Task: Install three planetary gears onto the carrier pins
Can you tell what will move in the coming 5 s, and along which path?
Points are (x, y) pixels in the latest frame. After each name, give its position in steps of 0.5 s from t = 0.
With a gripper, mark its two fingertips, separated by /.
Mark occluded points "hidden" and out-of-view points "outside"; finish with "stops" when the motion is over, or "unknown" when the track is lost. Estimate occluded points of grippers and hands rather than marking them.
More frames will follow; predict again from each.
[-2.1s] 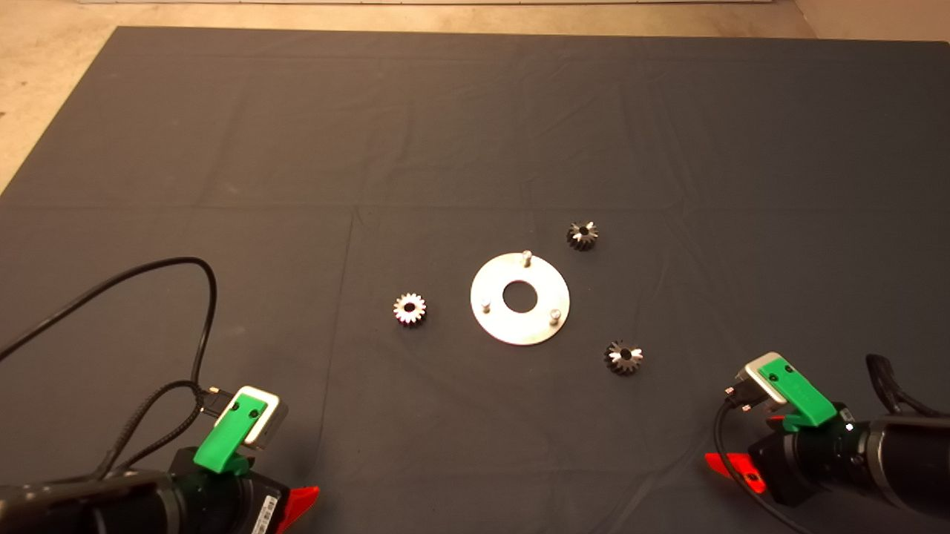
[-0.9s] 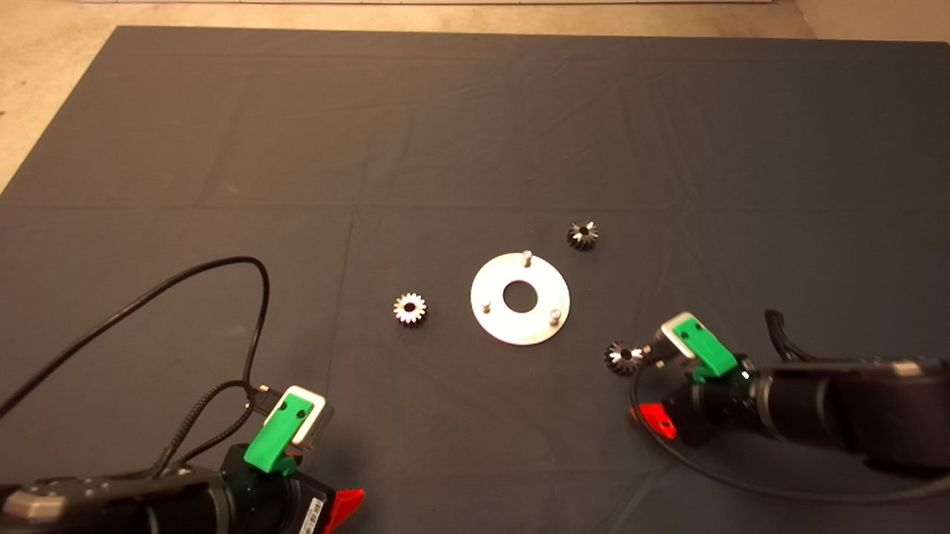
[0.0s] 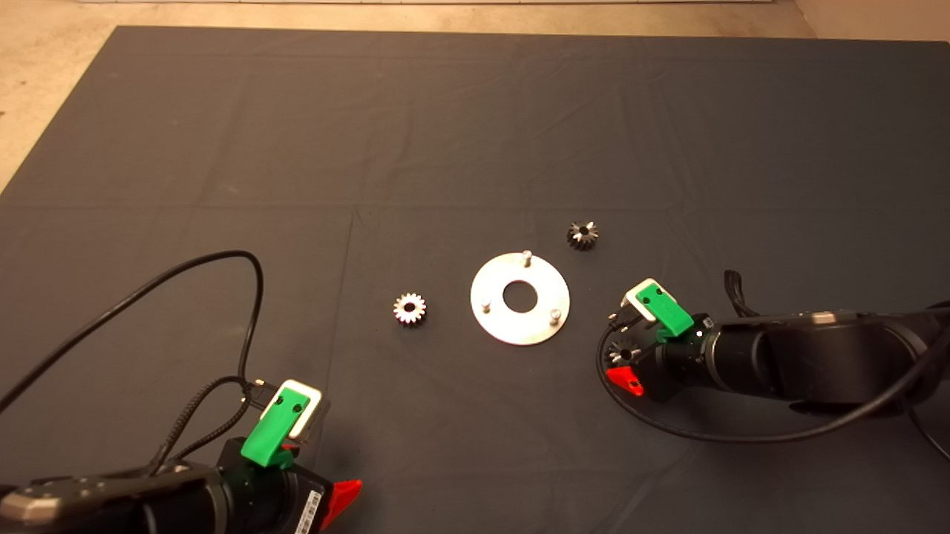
dark steel gear: (623, 357) (623, 357) (623, 357) (623, 357) (623, 357) (623, 357) (623, 357) (623, 359) (617, 355) (600, 339) (583, 323)
robot's right gripper: (613, 371)/(659, 340) (610, 370)/(649, 342) (605, 369)/(640, 345) (609, 366)/(638, 347) (614, 364)/(637, 349) (615, 364)/(636, 350) (616, 364)/(635, 351) (617, 367)/(635, 354) (616, 355)/(633, 343) (611, 326)/(629, 314) (580, 328)/(598, 316)

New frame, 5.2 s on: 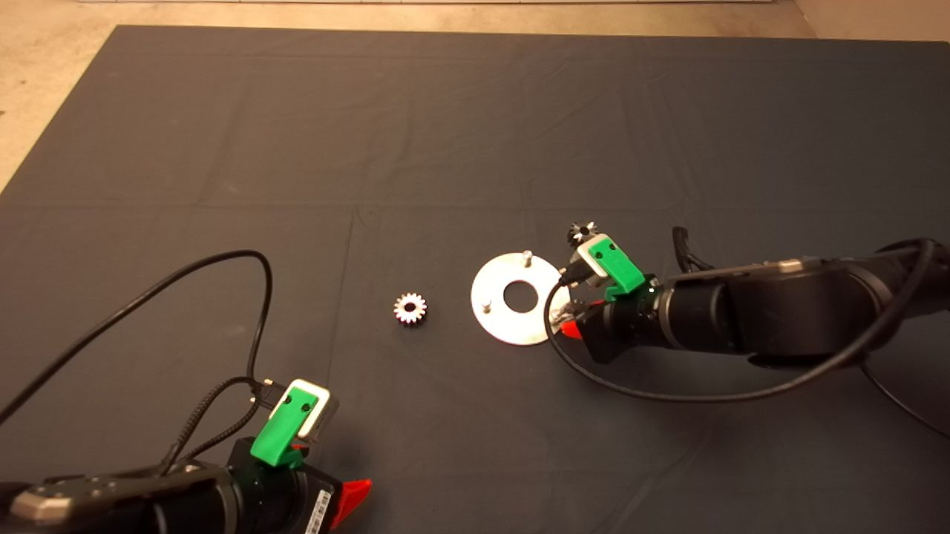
dark steel gear: (576, 316) (570, 312) (564, 309) (564, 309) (564, 310) (564, 312) (563, 313) stops

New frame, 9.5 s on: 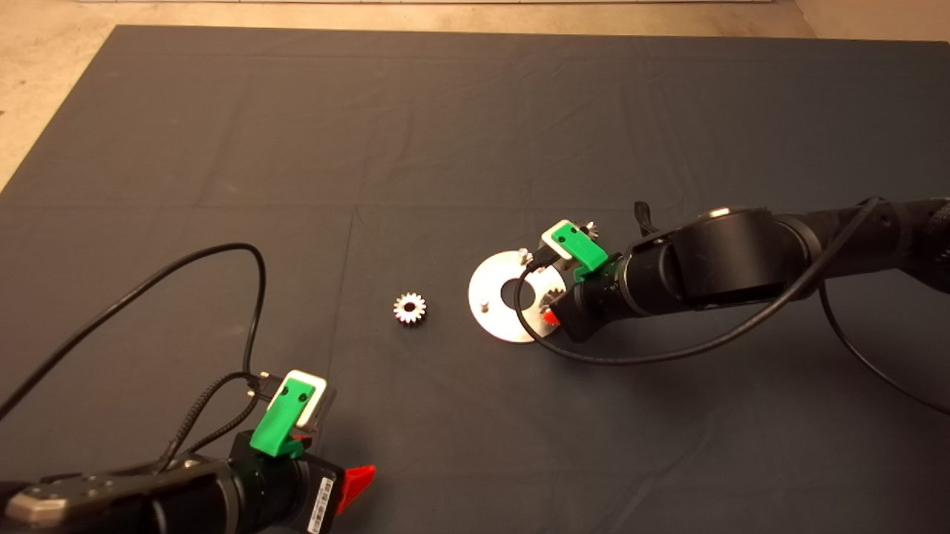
robot's right gripper: (549, 312)/(565, 300) (549, 312)/(565, 300) (549, 313)/(565, 300) (548, 315)/(565, 302) (549, 315)/(567, 302) (553, 315)/(572, 300) (552, 317)/(577, 297) (553, 310)/(579, 290) (568, 279)/(595, 262) (584, 254)/(612, 241) (583, 244)/(614, 231)

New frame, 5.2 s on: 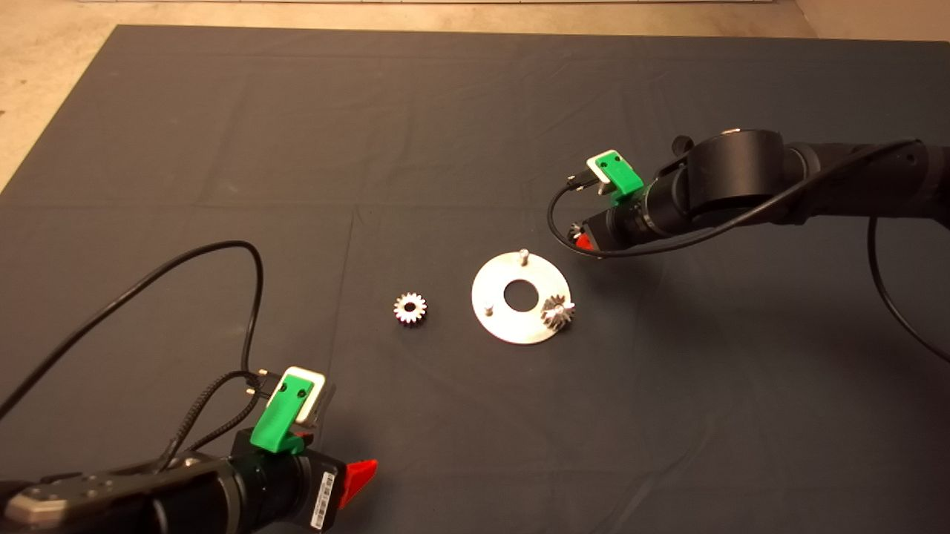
robot's right gripper: (583, 243)/(617, 229) (590, 243)/(627, 227) (581, 237)/(617, 224) (577, 235)/(612, 223) (570, 246)/(605, 234) (571, 245)/(606, 234) (575, 247)/(609, 237) (568, 247)/(601, 238) (565, 241)/(596, 232) stops

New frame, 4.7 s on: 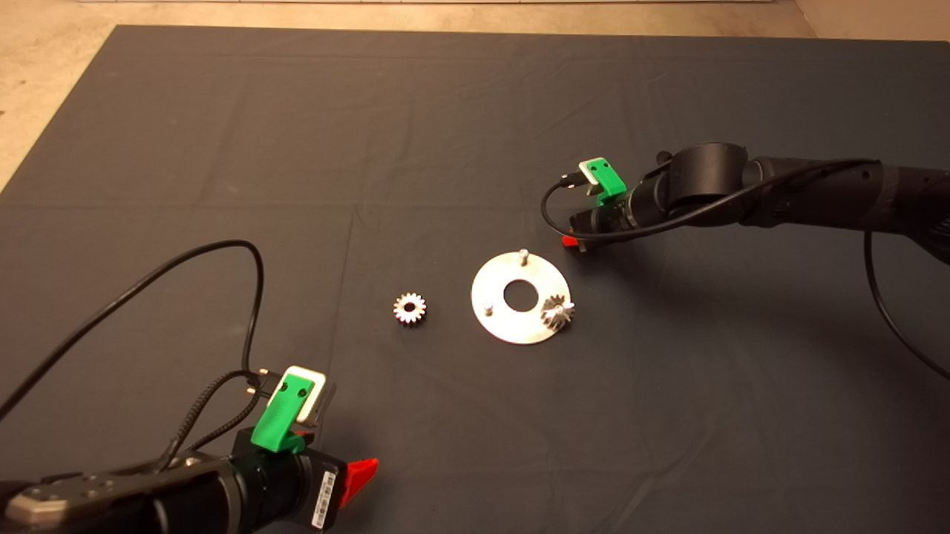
dark steel gear: (580, 233) (580, 233) (580, 233) (573, 239) (566, 243) (570, 225) (554, 231) (538, 238) (534, 241) stops
robot's right gripper: (568, 240)/(593, 233) (570, 239)/(591, 233) (570, 239)/(590, 233) (560, 250)/(578, 244) (558, 247)/(576, 239) (559, 234)/(577, 225) (527, 235)/(544, 226) (523, 244)/(540, 234) (525, 249)/(542, 238) stops

